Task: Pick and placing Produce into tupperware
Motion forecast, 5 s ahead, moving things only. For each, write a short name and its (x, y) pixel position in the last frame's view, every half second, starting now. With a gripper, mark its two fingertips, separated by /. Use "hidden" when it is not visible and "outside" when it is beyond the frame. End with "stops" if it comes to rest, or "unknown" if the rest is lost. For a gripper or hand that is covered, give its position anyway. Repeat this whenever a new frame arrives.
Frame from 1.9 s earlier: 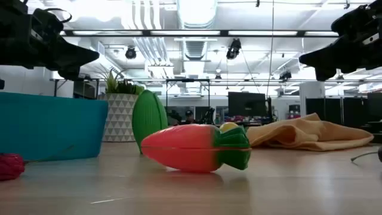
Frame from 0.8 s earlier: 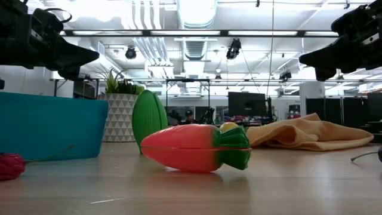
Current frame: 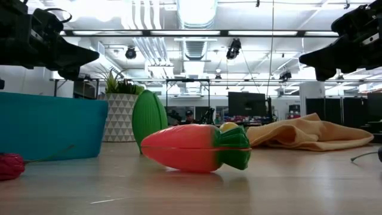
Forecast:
right gripper: (299, 58)/(300, 60) (299, 58)/(300, 60) (299, 58)/(300, 60) (299, 58)/(300, 60) (299, 58)/(300, 60) (299, 58)/(300, 60) (299, 57)/(300, 59) (299, 56)/(300, 59) (297, 42)/(298, 44) (295, 24)/(296, 27) (292, 7)/(294, 9)

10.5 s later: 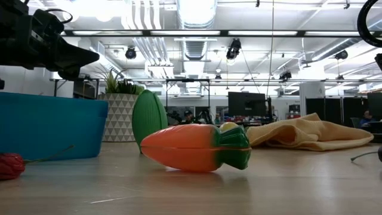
light green toy cabbage: hidden hidden hidden (369, 99) (327, 50) (316, 36) (304, 21) hidden hidden hidden hidden
right gripper: outside outside outside outside (317, 49)/(327, 53) (305, 33)/(316, 39) (293, 17)/(304, 25) outside outside outside outside

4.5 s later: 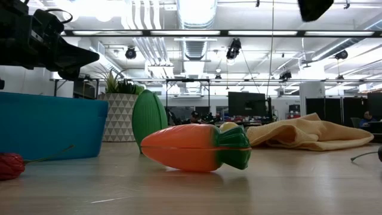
light green toy cabbage: hidden hidden (239, 9) (196, 13) (146, 17) (95, 22) (72, 37) (60, 62) (56, 77) (60, 87) hidden
right gripper: outside outside (235, 1)/(238, 18) (190, 4)/(196, 23) (137, 8)/(148, 28) (82, 12)/(99, 33) (59, 29)/(78, 48) (45, 58)/(68, 69) (41, 78)/(64, 84) (48, 90)/(68, 94) (45, 86)/(62, 97)

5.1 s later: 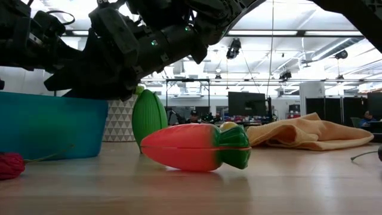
right gripper: (44, 84)/(60, 98) (41, 59)/(57, 80) outside outside outside outside (310, 8)/(297, 28) (338, 11)/(325, 39) (373, 61)/(363, 58) outside outside

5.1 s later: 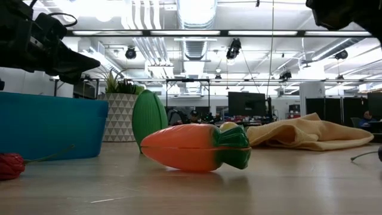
dark cherry with stem: (380, 155) (380, 155) (380, 155) (380, 155) (380, 155) (379, 155) (379, 155) (373, 153) (368, 140) (347, 68) (276, 26)
right gripper: outside (381, 145)/(376, 135) (381, 164)/(374, 153) (381, 173)/(376, 165) (381, 173)/(378, 166) (381, 171)/(379, 166) (381, 168)/(379, 164) (378, 168)/(372, 163) (376, 152)/(369, 148) (349, 78)/(344, 76) (274, 38)/(270, 35)

